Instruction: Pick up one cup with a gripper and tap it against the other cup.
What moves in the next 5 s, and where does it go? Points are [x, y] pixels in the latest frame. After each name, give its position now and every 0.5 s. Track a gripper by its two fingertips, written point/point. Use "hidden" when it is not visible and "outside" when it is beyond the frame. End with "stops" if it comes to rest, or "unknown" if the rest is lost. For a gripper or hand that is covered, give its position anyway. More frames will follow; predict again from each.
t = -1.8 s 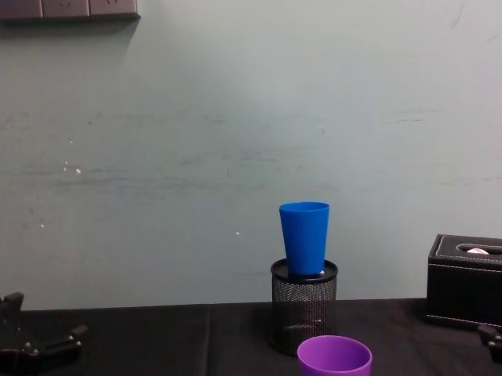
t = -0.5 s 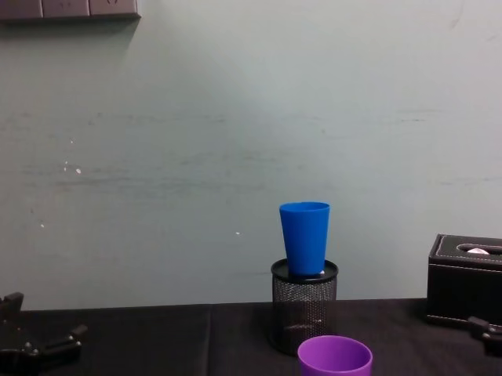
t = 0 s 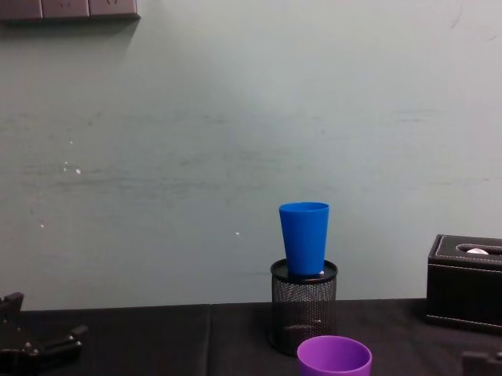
robot's right gripper: outside/[462, 367] outside/[415, 370] outside/[384, 366] outside/[365, 360] outside/[354, 351] outside/[345, 353] outside/[343, 353] outside/[338, 357] stops

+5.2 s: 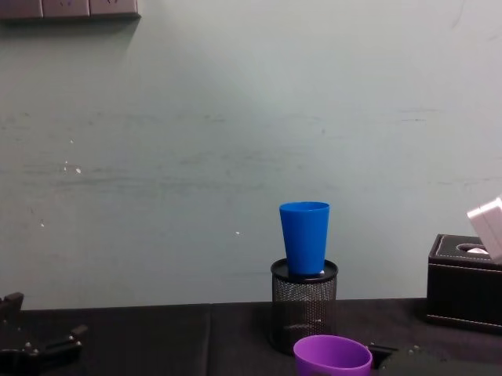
purple plastic cup: [333, 361] [337, 341] [341, 305] [338, 289] [335, 272] [333, 261] [333, 261] [333, 261] [333, 261] [333, 261] [323, 261]
robot's right gripper: outside/[337, 357] [316, 355]/[339, 333] [323, 272]/[343, 259] [317, 244]/[336, 229] [315, 245]/[334, 230] [315, 245]/[335, 230] [316, 245]/[335, 230] [316, 245]/[335, 230] [316, 245]/[335, 230] [316, 245]/[335, 230] [310, 251]/[329, 235]

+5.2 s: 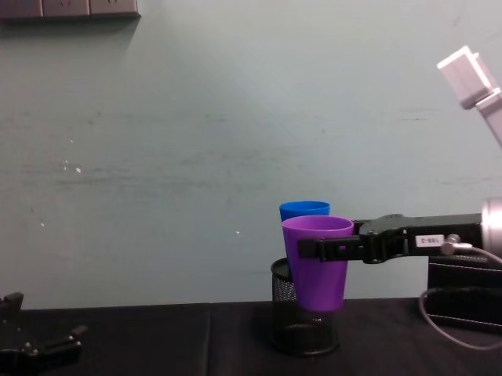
purple plastic cup: [318, 261] [309, 251] [308, 237] [307, 234] [307, 233] [307, 234] [307, 234] [307, 234] [305, 232] [308, 233] [321, 239]
robot's right gripper: [300, 247]/[322, 233] [290, 235]/[314, 225] [291, 224]/[316, 215] [289, 219]/[314, 211] [289, 220]/[314, 211] [289, 220]/[314, 212] [289, 220]/[314, 212] [289, 220]/[314, 212] [290, 220]/[315, 212] [286, 221]/[309, 211] [304, 223]/[324, 211]

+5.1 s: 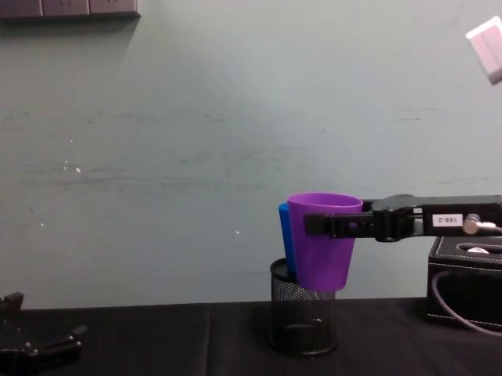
purple plastic cup: [323, 240] [325, 251] [325, 257] [325, 262] [325, 262] [326, 272] [328, 289] [329, 305] [338, 344] [340, 358] [340, 363]
robot's right gripper: [306, 224]/[326, 212] [307, 250]/[326, 233] [307, 249]/[326, 232] [307, 248]/[327, 231] [307, 248]/[326, 231] [307, 248]/[326, 231] [307, 248]/[326, 231] [312, 296]/[331, 274] [325, 358]/[340, 327] outside/[338, 354] outside/[340, 360]

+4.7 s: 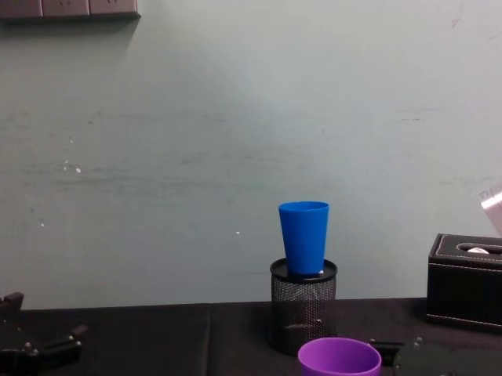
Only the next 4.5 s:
robot's right gripper: outside/[340, 359] outside/[340, 360] outside/[340, 360] outside/[340, 360] outside/[340, 360] outside/[340, 360] outside/[344, 354] [328, 333]/[350, 292] [397, 307]/[444, 278] [396, 314]/[443, 285]

